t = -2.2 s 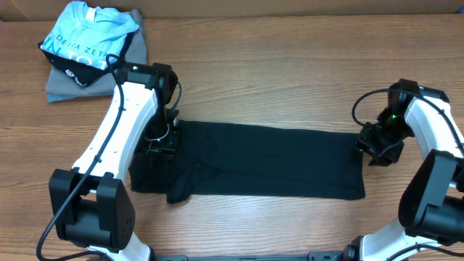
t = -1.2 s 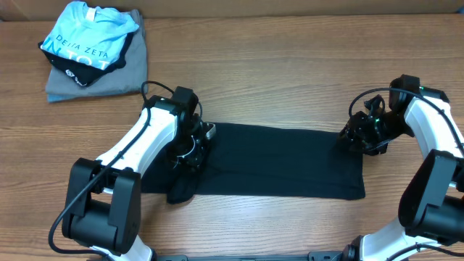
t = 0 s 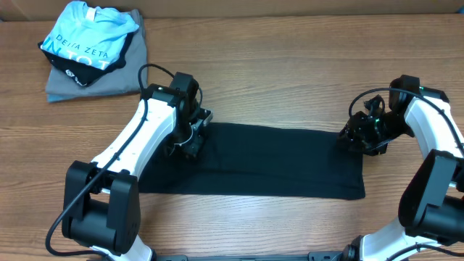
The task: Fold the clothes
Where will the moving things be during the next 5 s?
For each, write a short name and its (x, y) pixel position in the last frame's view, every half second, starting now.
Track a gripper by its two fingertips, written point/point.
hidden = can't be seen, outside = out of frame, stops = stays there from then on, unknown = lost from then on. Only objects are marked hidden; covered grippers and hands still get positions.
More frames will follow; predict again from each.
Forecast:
robot's left gripper: (192, 153)/(192, 154) (196, 165)/(196, 165) (170, 140)/(174, 140) (146, 131)/(146, 131) (127, 125)/(137, 124) (96, 91)/(116, 89) (98, 91)/(118, 88) (99, 92)/(119, 89) stops
robot's right gripper: (336, 140)/(348, 148) (336, 138)/(348, 146) (340, 130)/(352, 140) (340, 130)/(352, 140) (341, 126)/(354, 137) (349, 147)/(373, 162) (338, 170)/(352, 181) (341, 175)/(342, 176) (363, 138)/(364, 138) (297, 144)/(297, 144) (265, 155)/(270, 155)

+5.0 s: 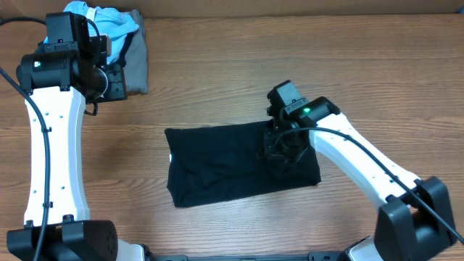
black shirt: (242, 162) (242, 162) (242, 162) (242, 162) (242, 162) (242, 162) (243, 162) (244, 162) (244, 164) (212, 160) (194, 141)
robot's left gripper: (102, 92)/(122, 89) (102, 92)/(122, 89) (103, 93)/(121, 91) (99, 99)/(126, 95) (126, 128)/(152, 122) (155, 165)/(179, 157) (178, 164)/(201, 159) (183, 169)/(201, 165) (196, 178)/(196, 178) (158, 153)/(158, 153) (175, 122)/(175, 122)
robot's right gripper: (266, 154)/(270, 154) (261, 152)/(276, 152) (277, 155)/(278, 155) (235, 183)/(235, 183) (257, 143)/(257, 143) (247, 163)/(247, 163) (246, 162)/(246, 162) (246, 161)/(246, 162) (246, 162)/(246, 162) (250, 151)/(250, 151) (256, 143)/(256, 143)

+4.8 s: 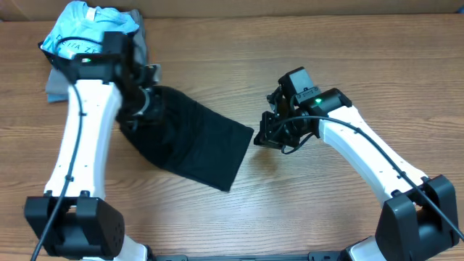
black shirt: (188, 137) (205, 149) stops
robot's left gripper: (161, 119)/(161, 119) (202, 136)/(202, 136) (218, 149)/(236, 153) (174, 120)/(193, 122) (157, 118)/(171, 119) (160, 118)/(174, 118) stops
robot's right gripper: (256, 143)/(256, 143) (258, 144)/(258, 144) (288, 136)/(288, 136) (278, 136)/(280, 137) (224, 135)/(236, 133) (213, 143)/(229, 138) (221, 138)/(224, 137) (245, 135)/(252, 136) (224, 136)/(235, 138) (216, 134)/(230, 136) (245, 124)/(245, 124)

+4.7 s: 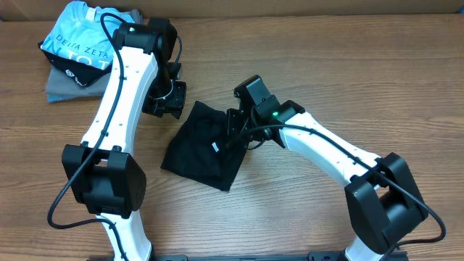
robot's left gripper: (162, 116)/(177, 116) (162, 116)/(177, 116) (160, 118)/(178, 118) (170, 131)/(172, 132) (181, 160)/(183, 160) (178, 164)/(181, 164) (177, 143)/(181, 143) (175, 143)/(179, 143) (171, 143)/(179, 143) stops
robot's right gripper: (223, 130)/(229, 131) (252, 125)/(254, 126) (245, 134)/(254, 136) (224, 157)/(232, 157) (213, 176)/(224, 176) (211, 176)/(226, 177) (204, 172)/(214, 172) (222, 175)/(222, 175) (211, 170)/(228, 171) (220, 184)/(220, 184) (237, 180)/(241, 182)

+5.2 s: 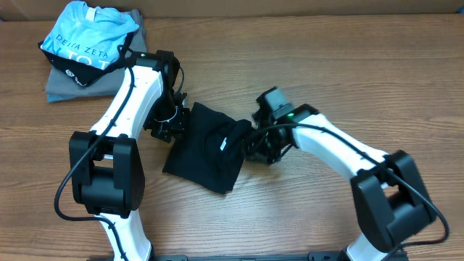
black shirt: (208, 149) (208, 149) (209, 149) (209, 149) (208, 149) (210, 149) (211, 150) (210, 150) (220, 148) (235, 143) (240, 143)
robot's left gripper: (170, 141)/(181, 142) (173, 139)/(185, 139) (176, 155)/(187, 155) (174, 156)/(185, 156) (179, 159)/(179, 159) (174, 164)/(183, 165) (172, 141)/(184, 142) (174, 121)/(188, 122) (174, 120)/(189, 121) (179, 117)/(195, 119) (207, 139)/(209, 139)
robot's right gripper: (236, 156)/(246, 160) (238, 125)/(244, 128) (256, 130)/(261, 133) (237, 144)/(248, 147) (220, 159)/(231, 161) (245, 164)/(249, 165) (242, 156)/(246, 157) (223, 179)/(224, 179) (241, 177)/(241, 177) (294, 127)/(297, 129) (270, 135)/(277, 138)

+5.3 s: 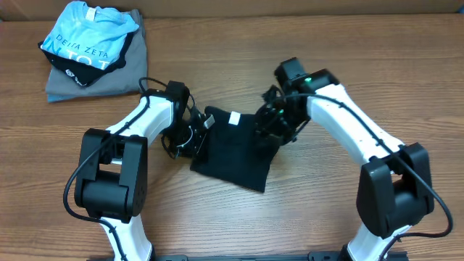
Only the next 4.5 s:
black shirt: (235, 149) (233, 152) (231, 152) (221, 152) (221, 152) (221, 152) (222, 153) (228, 156) (224, 145) (197, 84)
robot's left gripper: (205, 160)/(205, 160) (194, 146)/(203, 146) (203, 142)/(212, 143) (180, 140)/(191, 141) (168, 119)/(195, 121) (176, 151)/(206, 151) (186, 150)/(213, 148) (207, 156)/(224, 154) (218, 156)/(218, 156) (208, 111)/(209, 111)
robot's right gripper: (250, 142)/(258, 144) (255, 169)/(262, 173) (257, 168)/(265, 173) (259, 171)/(266, 174) (255, 144)/(261, 146) (239, 161)/(245, 163) (241, 168)/(246, 170) (241, 168)/(246, 171) (245, 172)/(246, 172) (263, 133)/(263, 133)

